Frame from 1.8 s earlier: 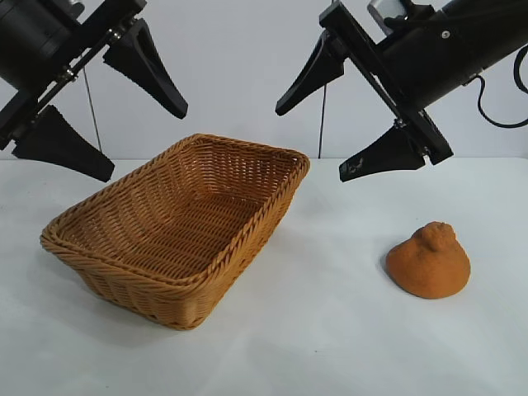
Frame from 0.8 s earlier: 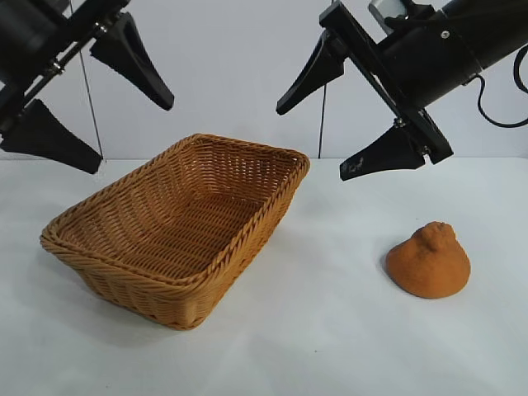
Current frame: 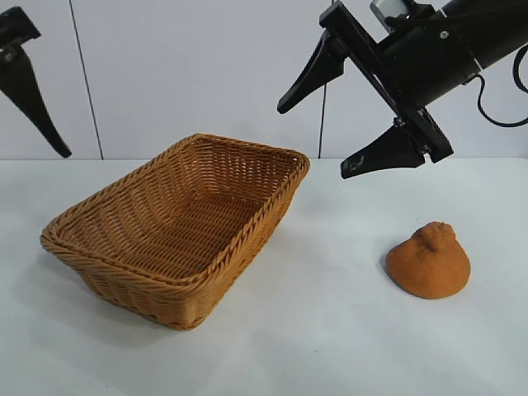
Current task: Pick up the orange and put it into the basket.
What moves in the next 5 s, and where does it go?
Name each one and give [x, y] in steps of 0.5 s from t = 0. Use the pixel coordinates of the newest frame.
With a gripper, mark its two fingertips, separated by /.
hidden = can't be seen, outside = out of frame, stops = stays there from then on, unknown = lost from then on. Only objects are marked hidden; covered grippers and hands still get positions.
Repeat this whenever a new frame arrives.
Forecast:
brown wicker basket: [176, 229] [176, 229] [176, 229] [191, 234] [219, 243] [222, 213] [232, 197] [232, 205] [220, 218] [220, 233] [219, 237]
robot's left gripper: outside/[44, 172] [19, 216]/[85, 164] [69, 289]/[126, 242] [92, 328]/[143, 284] [117, 311]/[124, 306] [103, 238]/[110, 234] [129, 210]/[136, 208] [120, 207]/[126, 206] [117, 236]/[123, 235] [110, 238]/[138, 231] [70, 208]/[120, 201]

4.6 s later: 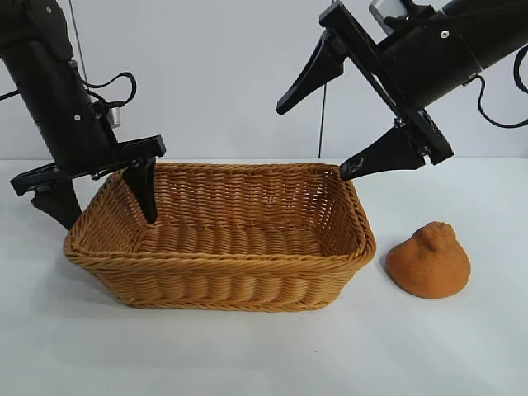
robot's left gripper: [102, 241]/[145, 230] [42, 179]/[94, 177] outside outside outside stops
robot's right gripper: [291, 134]/[330, 174] [291, 134]/[330, 174] [291, 134]/[330, 173] [290, 134]/[329, 174] [290, 135]/[329, 175] [290, 135]/[329, 175] [290, 139]/[330, 180] [347, 150]/[397, 172] [430, 161]/[484, 178] [420, 225]/[471, 241] [426, 269]/[458, 278]

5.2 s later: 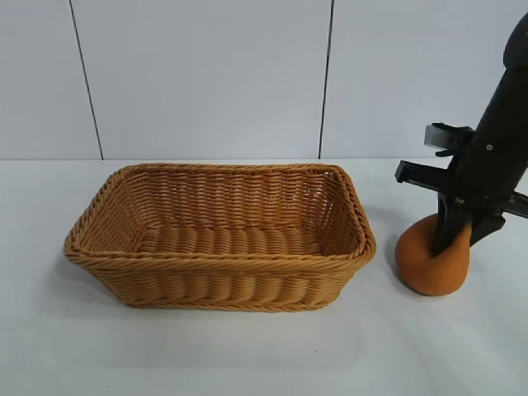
orange with a knobbed top: [433, 254] [449, 187] [394, 133] [293, 147] [227, 205] [232, 221] [240, 232] stops
robot's right gripper: [442, 271]/[445, 272] [455, 196]/[458, 197] [401, 130]/[404, 130] [269, 146]/[272, 147] [228, 211]/[231, 212] [202, 206]/[255, 212] [251, 146]/[306, 142] [352, 125]/[404, 125] [455, 142]/[511, 145] [524, 206]/outside outside

